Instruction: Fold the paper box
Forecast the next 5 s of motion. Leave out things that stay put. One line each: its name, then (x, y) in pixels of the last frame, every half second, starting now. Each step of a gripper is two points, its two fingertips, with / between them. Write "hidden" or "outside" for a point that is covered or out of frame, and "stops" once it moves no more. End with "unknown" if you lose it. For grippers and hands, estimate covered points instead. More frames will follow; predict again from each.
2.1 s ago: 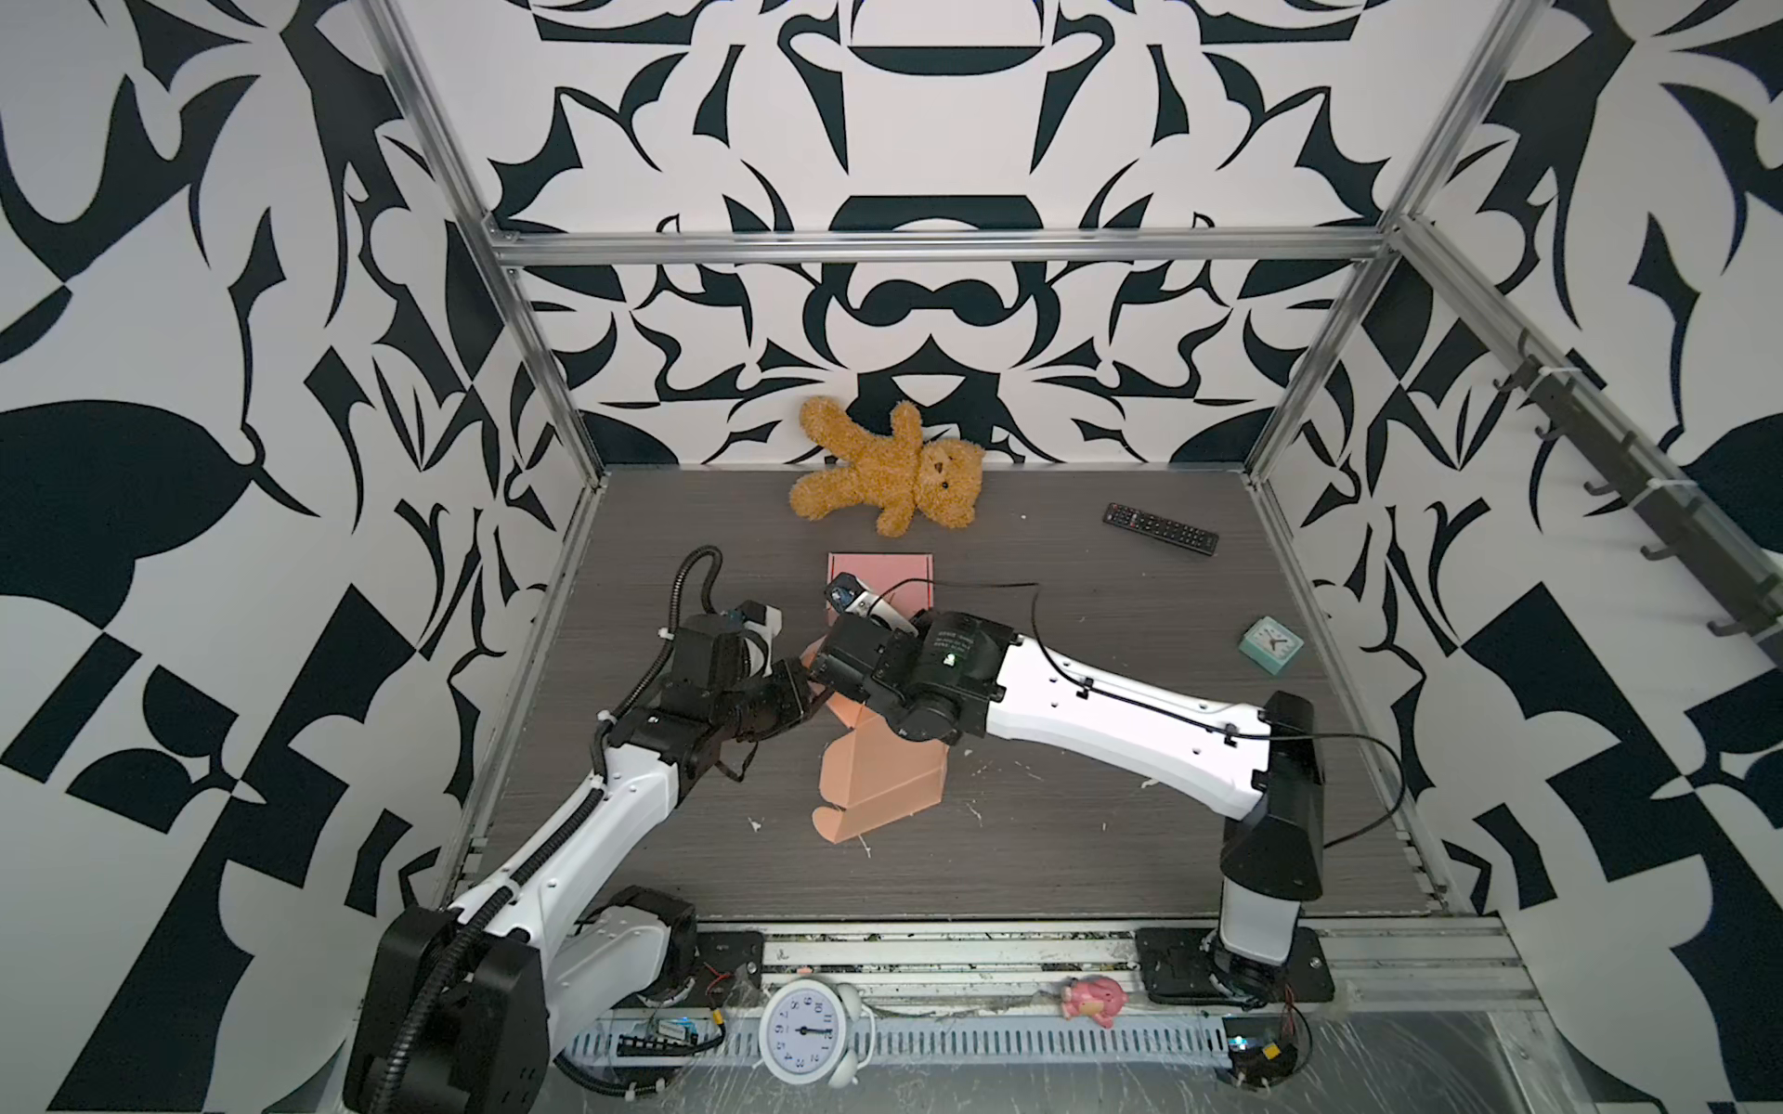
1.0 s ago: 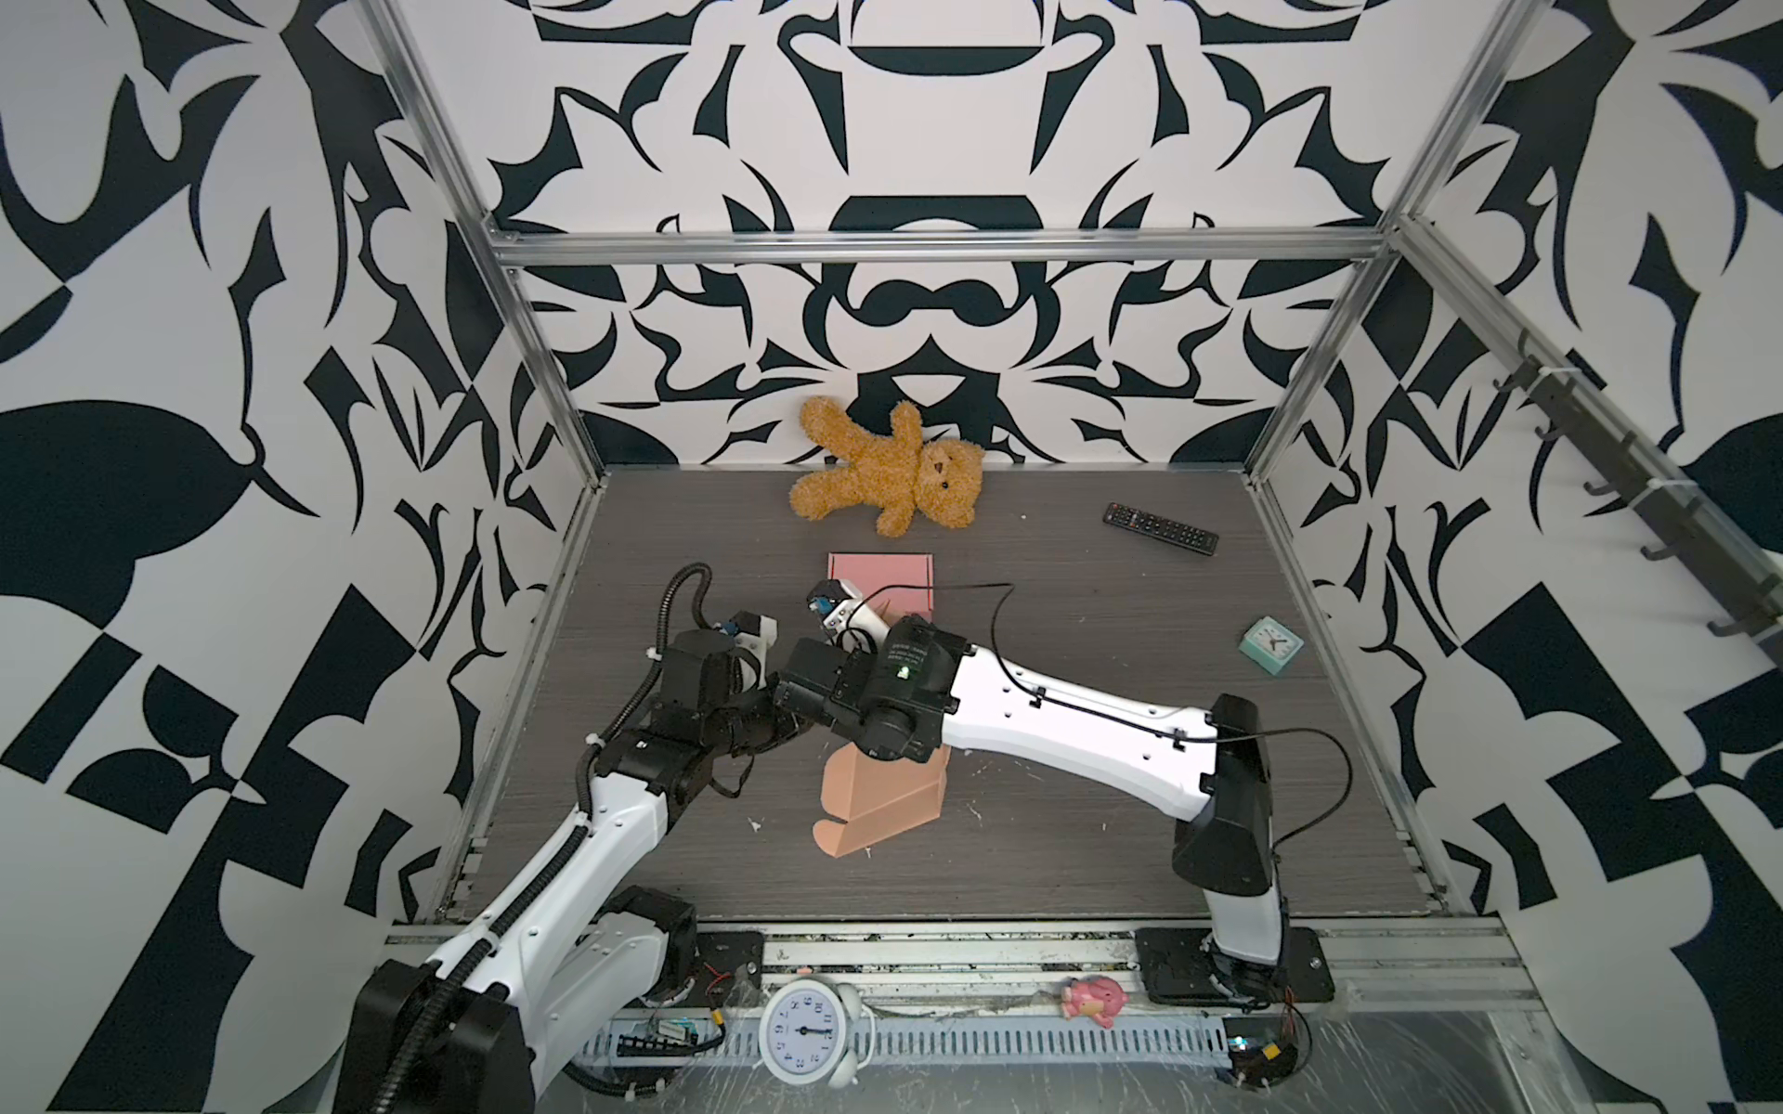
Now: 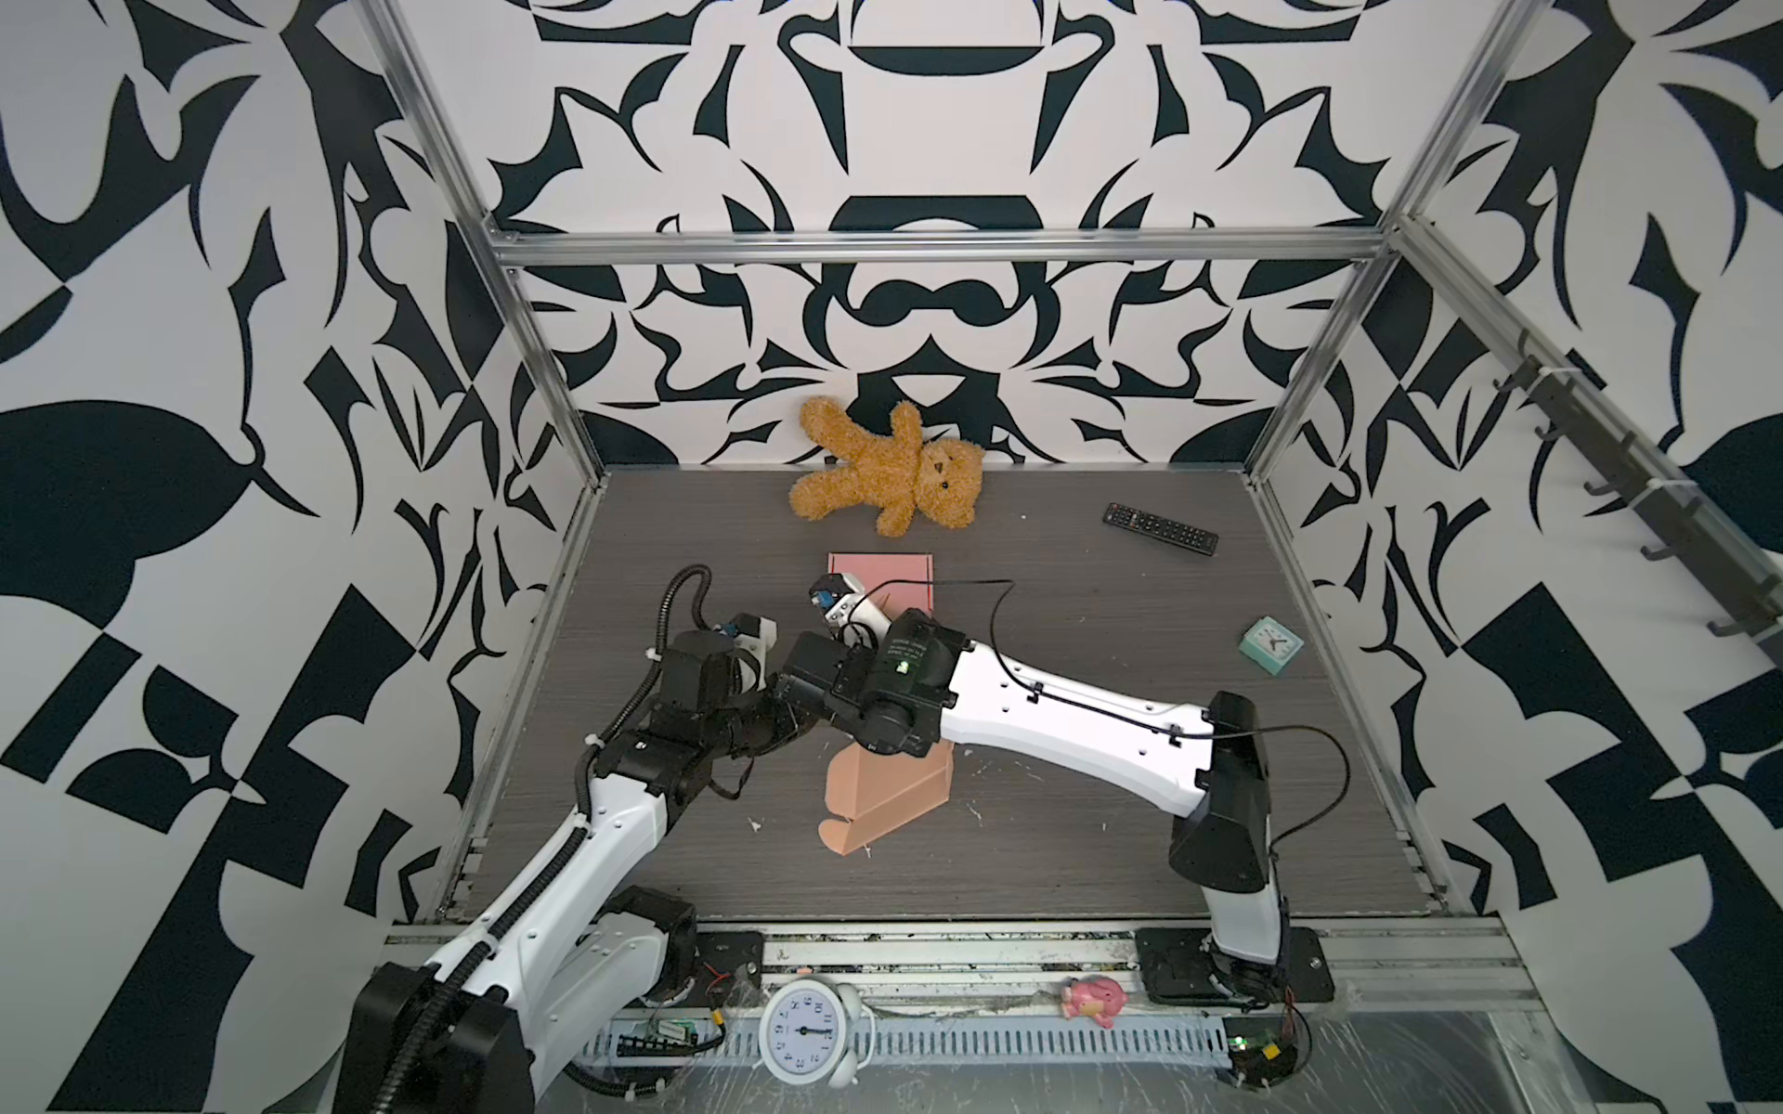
robot's right gripper: (912, 630)/(920, 624) (917, 623)/(920, 621) (904, 616)/(905, 614) (897, 641)/(914, 626) (912, 639)/(922, 632) (910, 627)/(916, 621) (913, 613)/(915, 611) (912, 617)/(917, 612) (905, 623)/(917, 613) (891, 652)/(929, 625) (913, 668)/(968, 637)

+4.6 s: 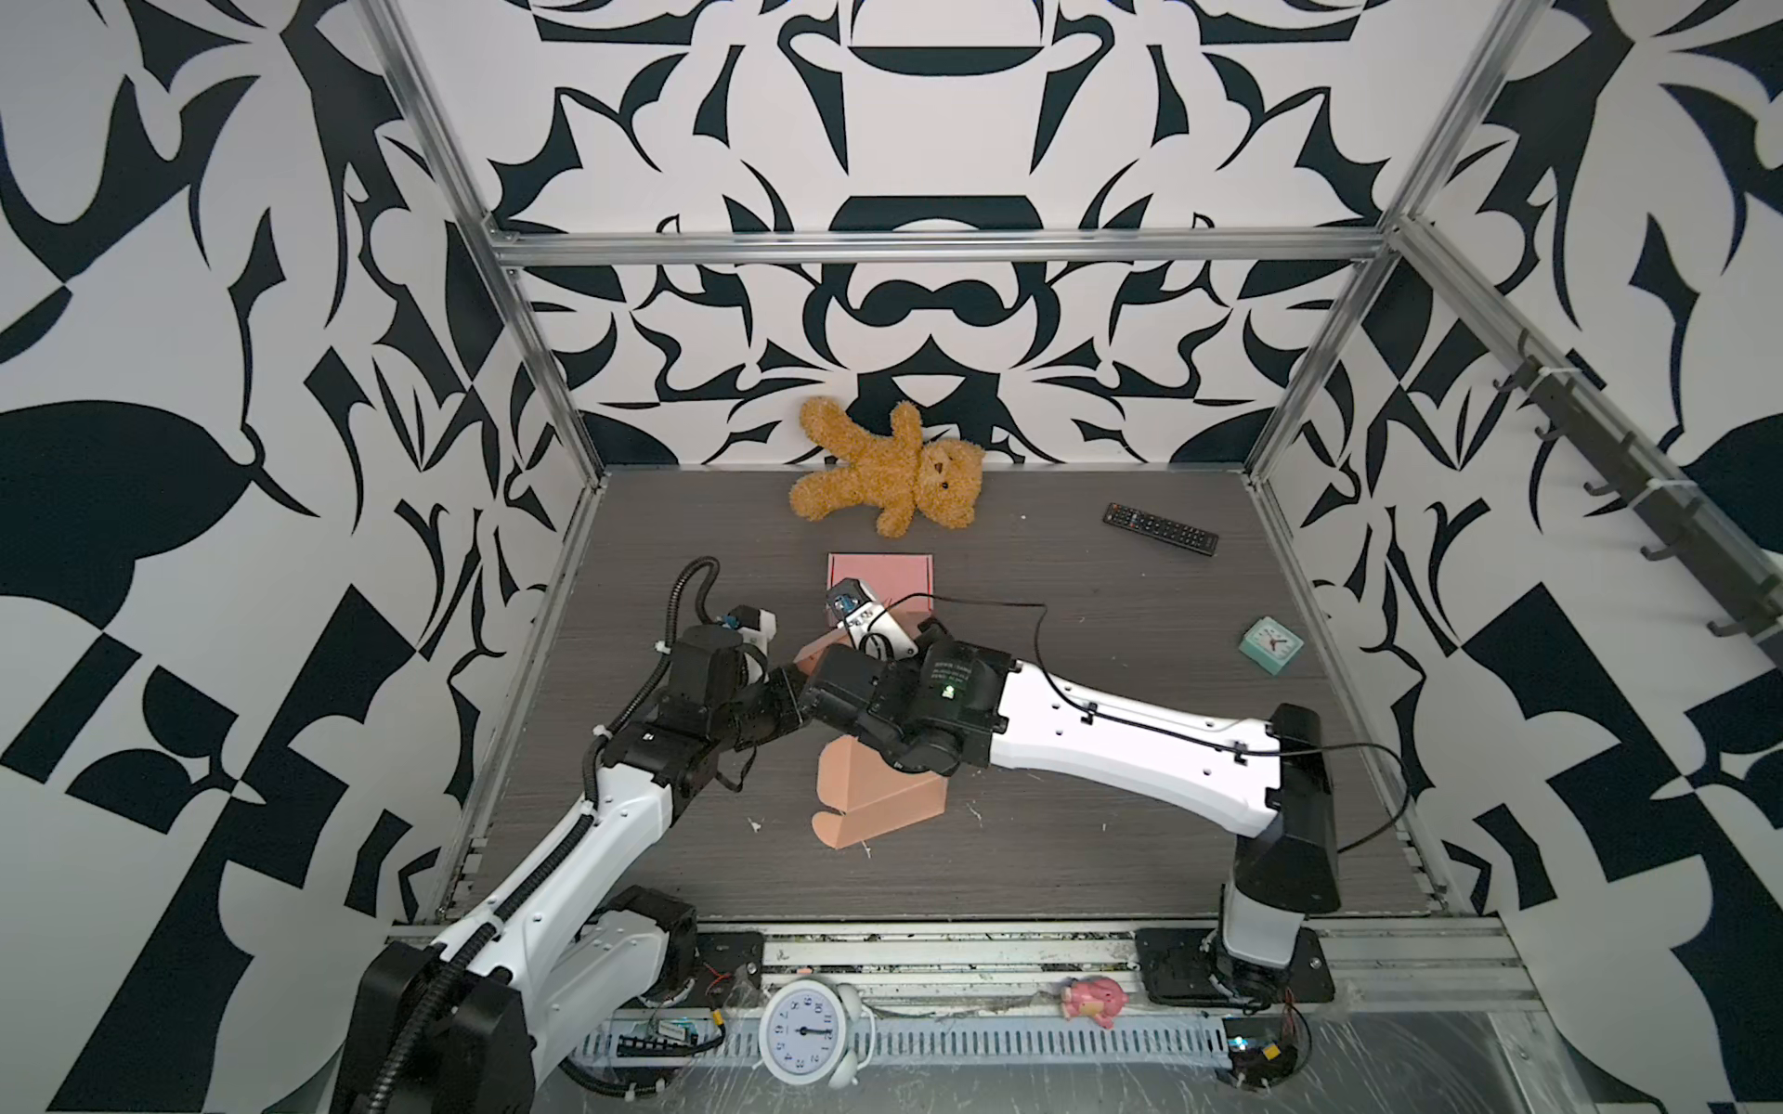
salmon paper box: (872, 744) (903, 760) (933, 777) (940, 782) stops
robot's left gripper: (824, 690)/(829, 687) (836, 702)/(842, 701) (892, 703)/(899, 704) (910, 709)/(916, 712) (913, 706)/(920, 709) (918, 703)/(927, 707) (919, 705)/(935, 713) (912, 715)/(938, 727) (884, 742)/(921, 748) (849, 714)/(894, 709) (839, 709)/(883, 703)
robot's right gripper: (891, 655)/(932, 626) (928, 661)/(985, 633) (989, 671)/(1037, 661) (984, 669)/(1029, 659) (986, 674)/(1031, 664) (987, 683)/(1031, 669) (991, 700)/(1033, 683) (982, 699)/(1030, 676) (959, 705)/(1011, 669) (946, 718)/(993, 682) (948, 733)/(990, 696)

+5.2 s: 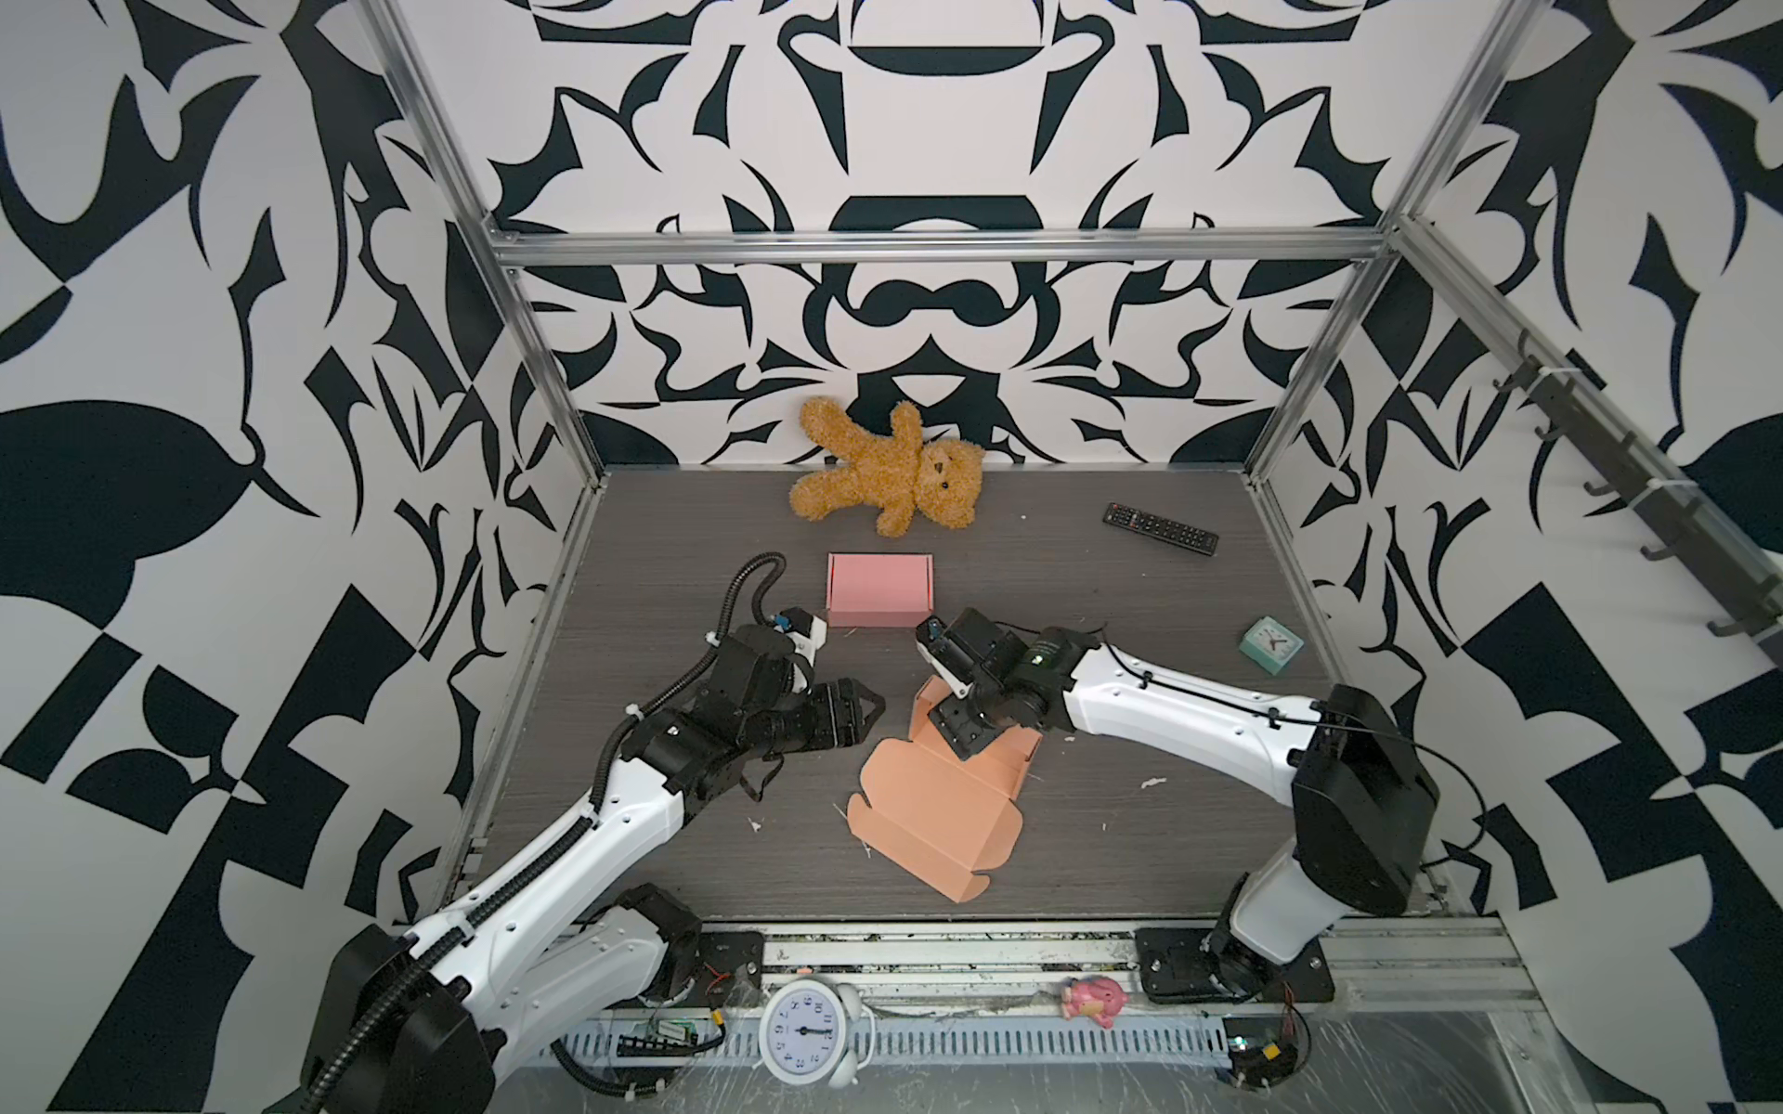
salmon paper box: (944, 785) (947, 773) (949, 760) (952, 746) (955, 732) (958, 719) (958, 716) (958, 716) (957, 711) (947, 714) (932, 720)
robot's left gripper: (838, 711)/(883, 704) (835, 709)/(880, 703) (832, 711)/(878, 704) (836, 722)/(883, 715) (844, 742)/(891, 728) (869, 738)/(904, 722) (884, 729)/(899, 721) (887, 724)/(892, 722) (888, 711)/(891, 710) (882, 701)/(884, 700) (882, 696)/(885, 697)
robot's right gripper: (946, 729)/(987, 695) (960, 725)/(998, 701) (967, 715)/(1002, 701) (989, 698)/(1018, 699) (990, 694)/(1016, 697) (990, 696)/(1016, 699) (989, 696)/(1017, 700) (986, 698)/(1020, 702) (996, 686)/(1036, 684) (1032, 685)/(1081, 678) (1024, 664)/(1066, 644)

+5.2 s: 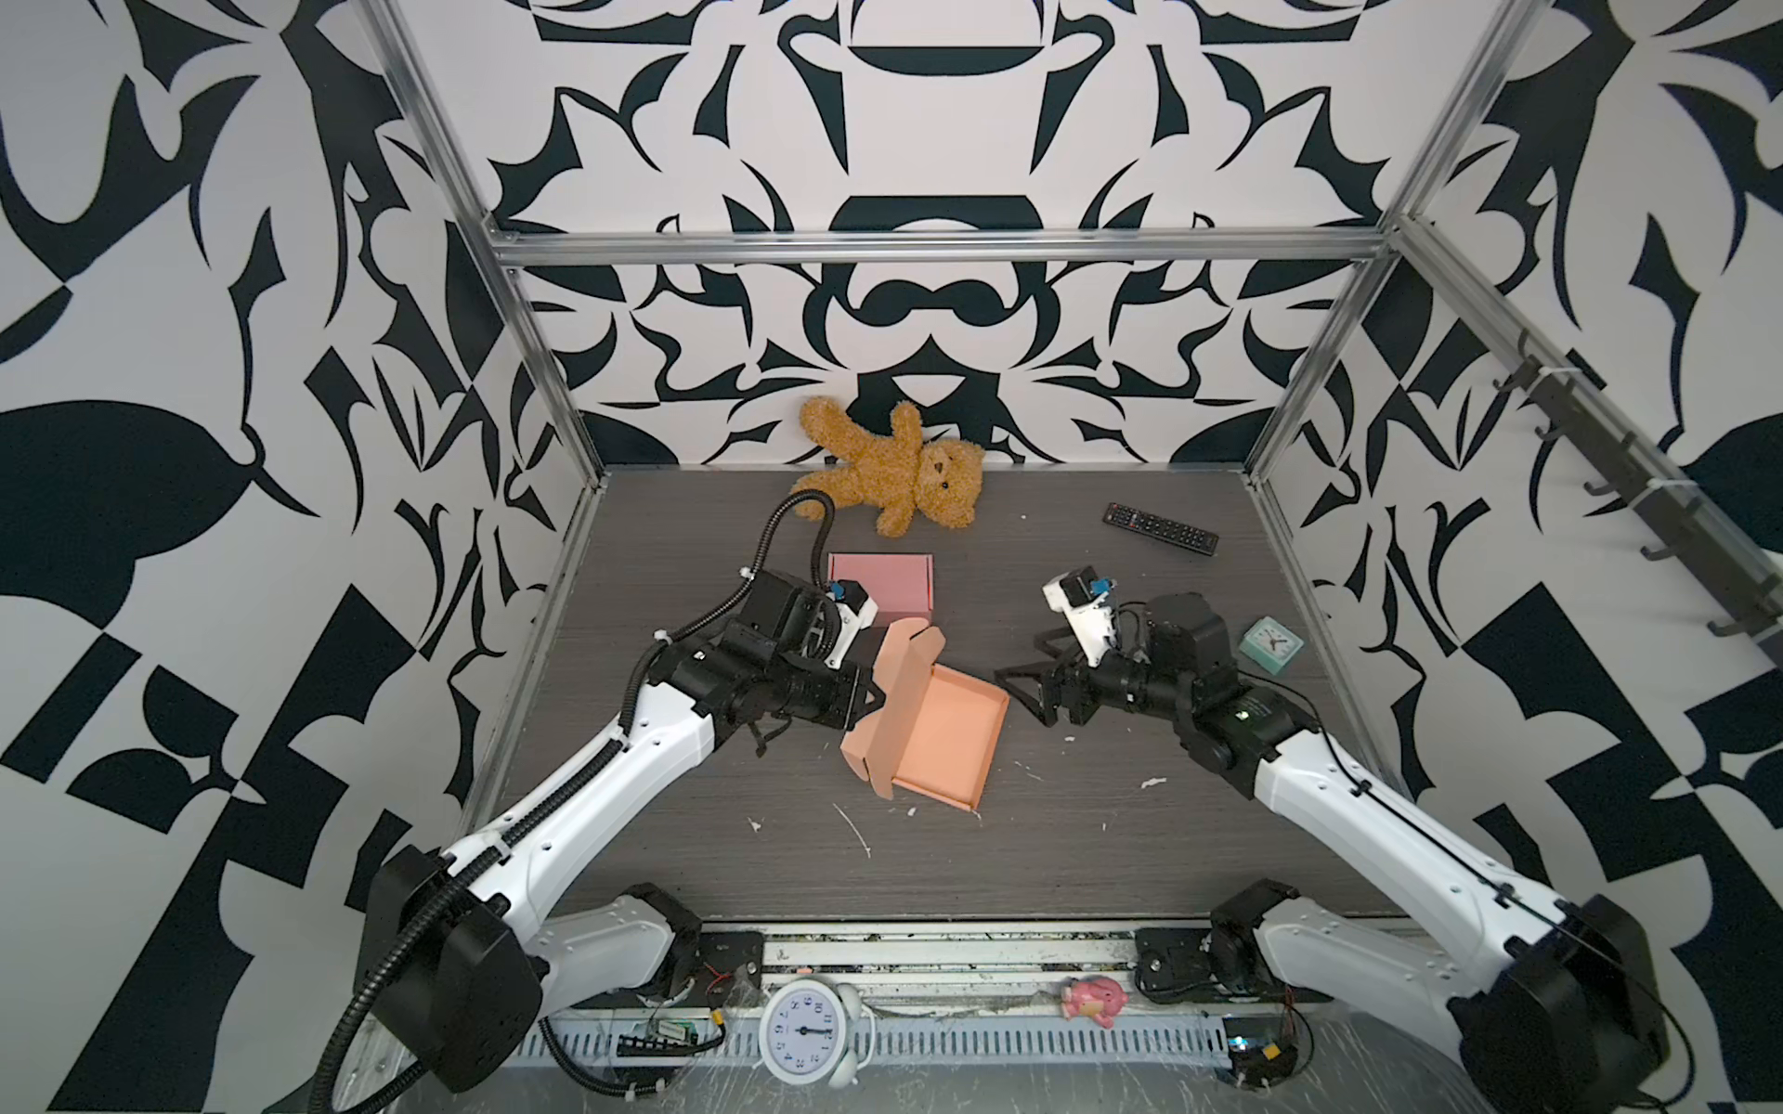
salmon paper box: (925, 721) (922, 724) (925, 727) (925, 732) (925, 730) (925, 730) (925, 732) (936, 719) (958, 724) stops
robot's left gripper: (880, 699)/(882, 700) (880, 701)/(883, 701) (883, 701)/(885, 701) (883, 704)/(886, 706) (886, 701)/(888, 702) (884, 699)/(886, 700) (873, 690)/(883, 695) (838, 695)/(887, 712) (843, 691)/(888, 701) (867, 693)/(896, 698) (878, 701)/(895, 704)
robot's right gripper: (996, 675)/(1031, 643) (960, 693)/(986, 640) (942, 673)/(958, 618) (929, 665)/(945, 618) (933, 675)/(942, 640) (937, 670)/(940, 658) (949, 664)/(949, 663) (990, 667)/(990, 667) (1012, 677)/(1012, 677) stops

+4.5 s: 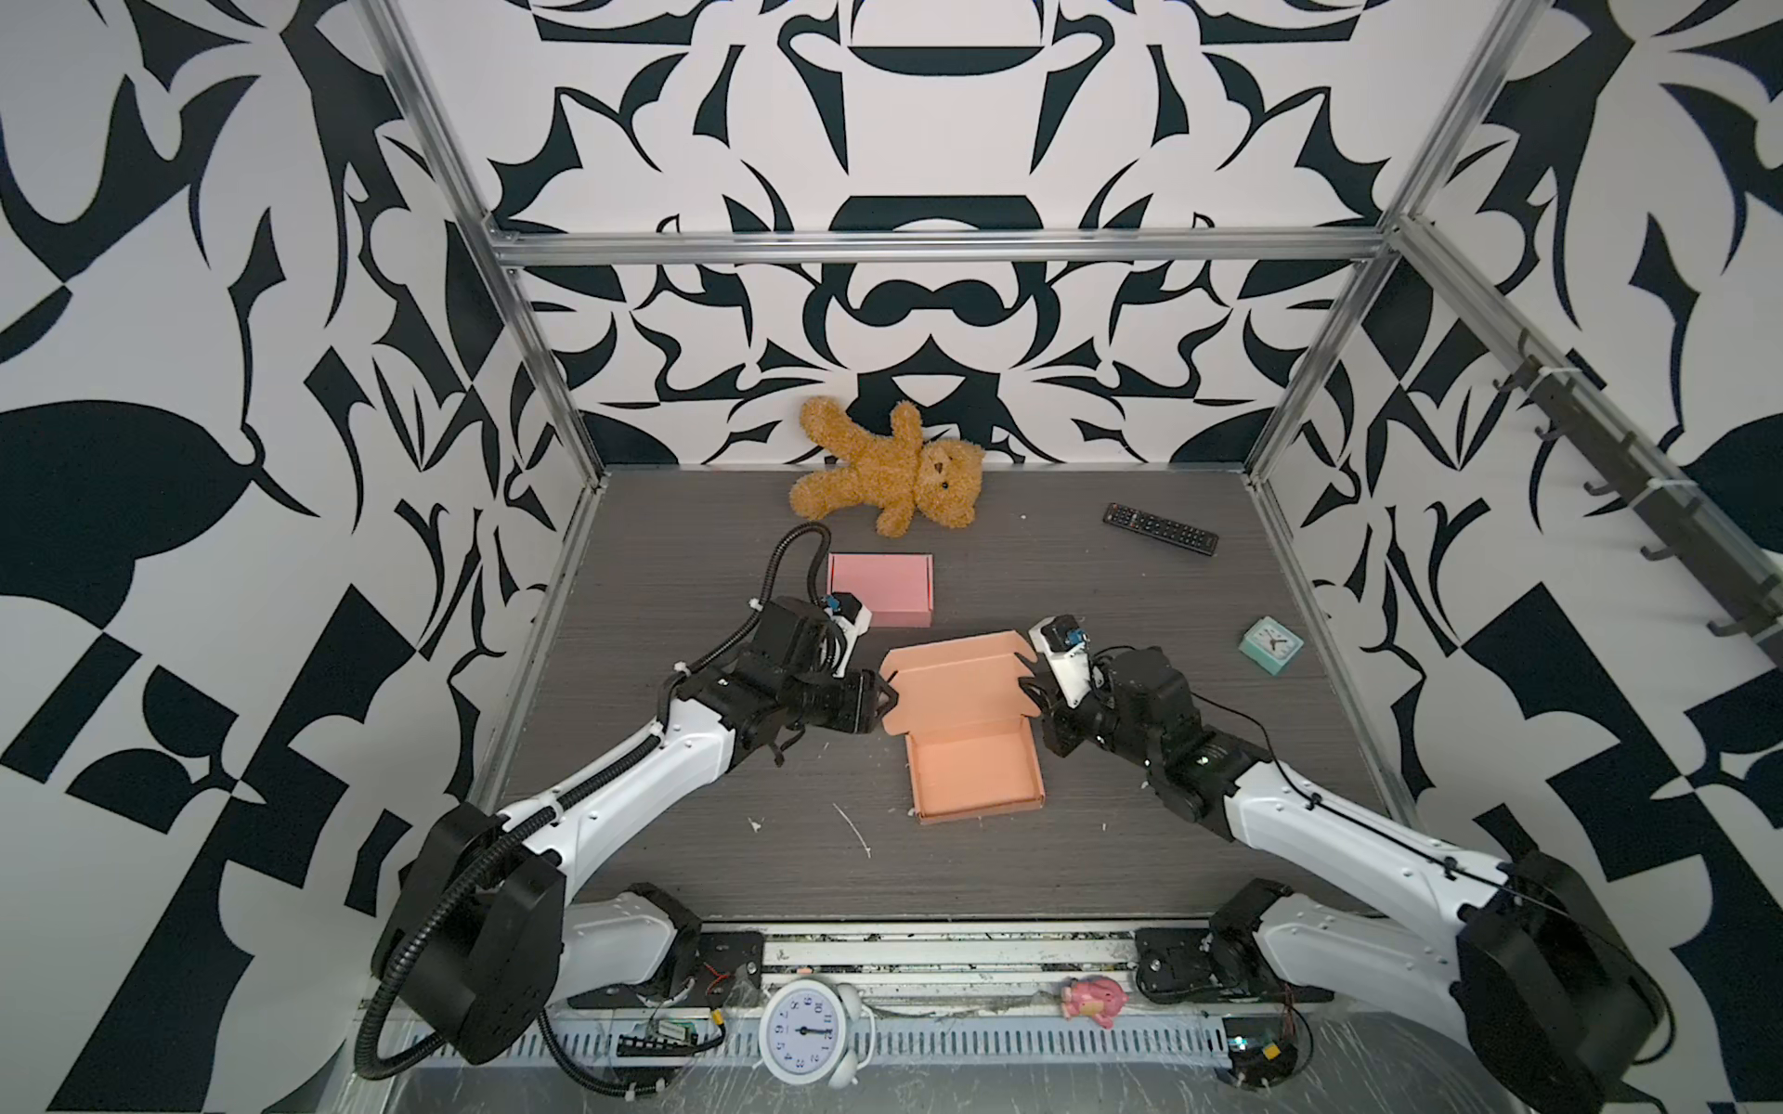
salmon paper box: (964, 724) (963, 723) (962, 722) (961, 721) (956, 721) (949, 709) (943, 688) (949, 688) (961, 693) (973, 704) (979, 716)
robot's left gripper: (867, 693)/(896, 698) (878, 701)/(895, 704) (888, 701)/(892, 702) (889, 703)/(891, 704) (885, 706)/(887, 707) (890, 680)/(891, 680) (889, 651)/(891, 651) (892, 658)/(894, 659) (900, 674)/(903, 675) (912, 684)/(915, 685) (920, 693)/(923, 694)

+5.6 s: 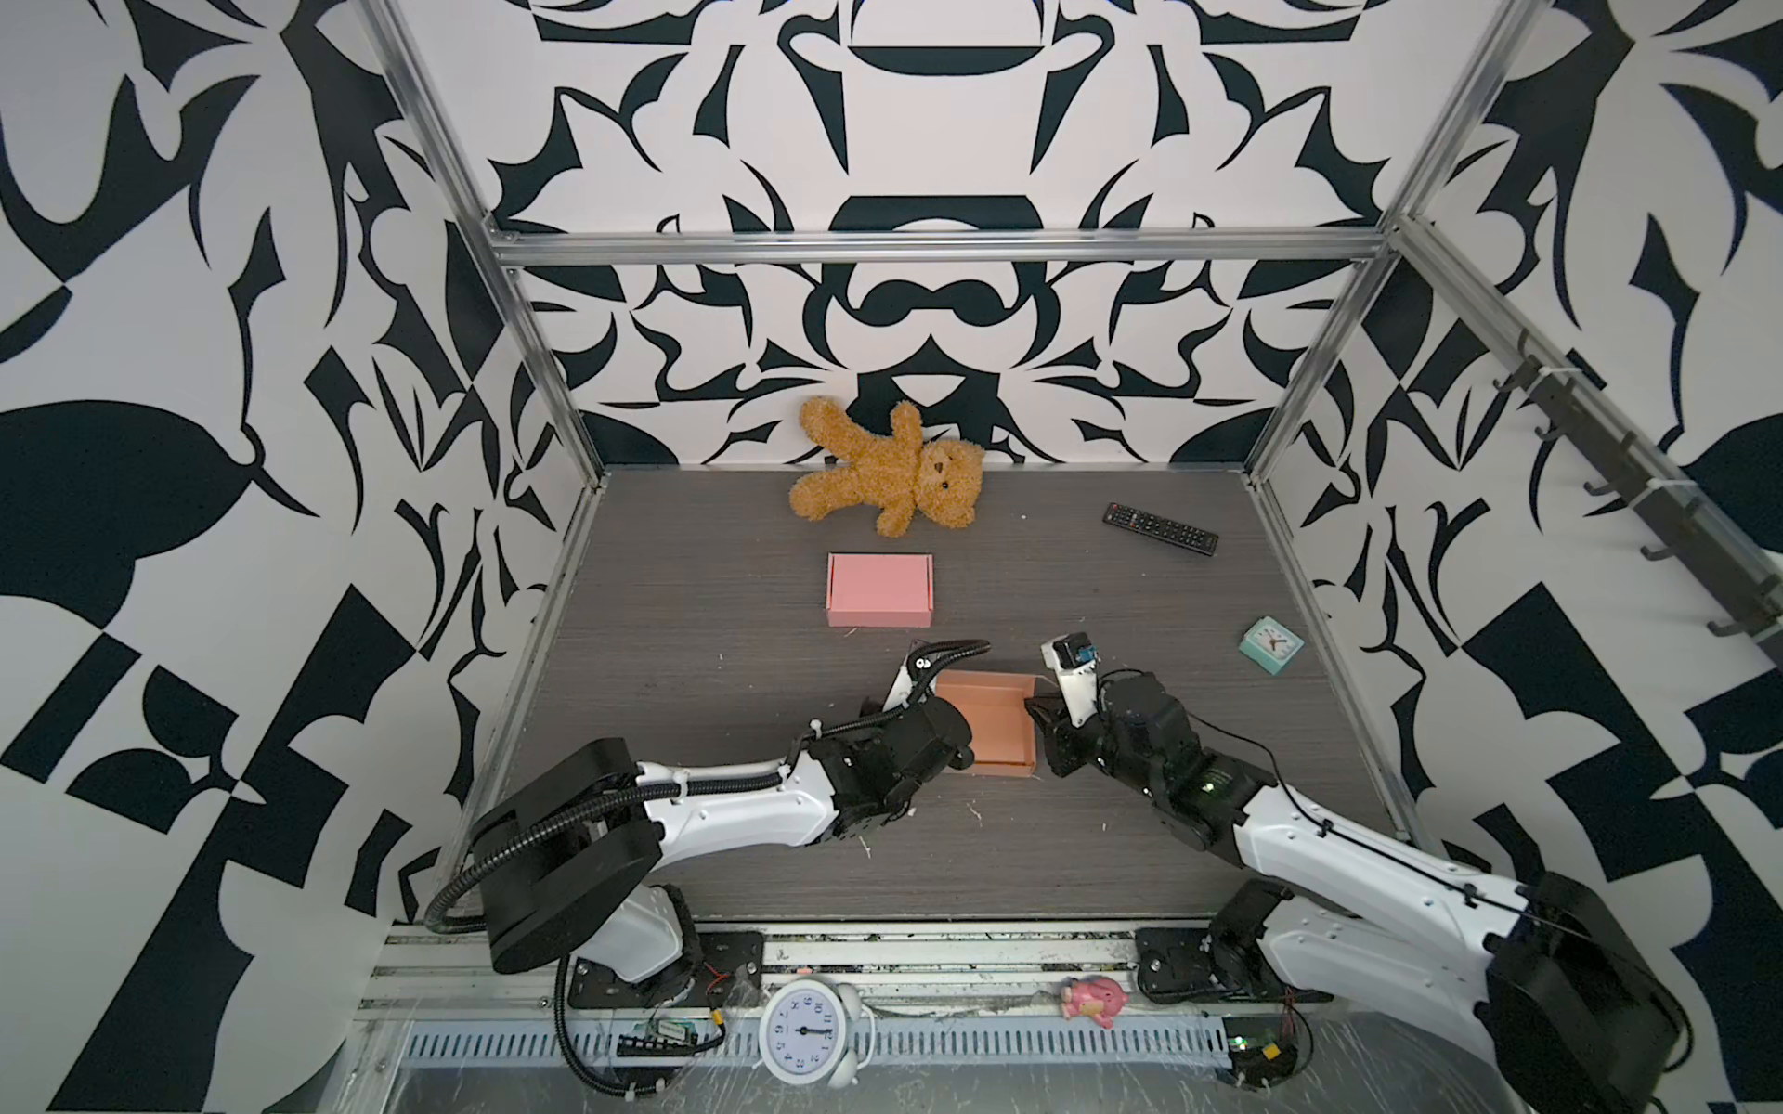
robot's left gripper: (915, 696)/(917, 697) (916, 699)/(919, 699) (920, 701)/(923, 701) (916, 722)/(920, 723) (913, 724)/(921, 725) (907, 737)/(952, 746) (883, 749)/(942, 765) (874, 678)/(929, 676) (890, 673)/(938, 667) (894, 693)/(941, 687) (888, 716)/(936, 709)
robot's right gripper: (1025, 703)/(1031, 700) (1026, 704)/(1031, 700) (1027, 707)/(1032, 703) (1025, 710)/(1035, 705) (1039, 725)/(1058, 714) (1042, 731)/(1062, 720) (1027, 734)/(1054, 711) (1011, 677)/(1038, 670) (1004, 664)/(1033, 662) (1002, 677)/(1031, 676) (1006, 708)/(1035, 707)

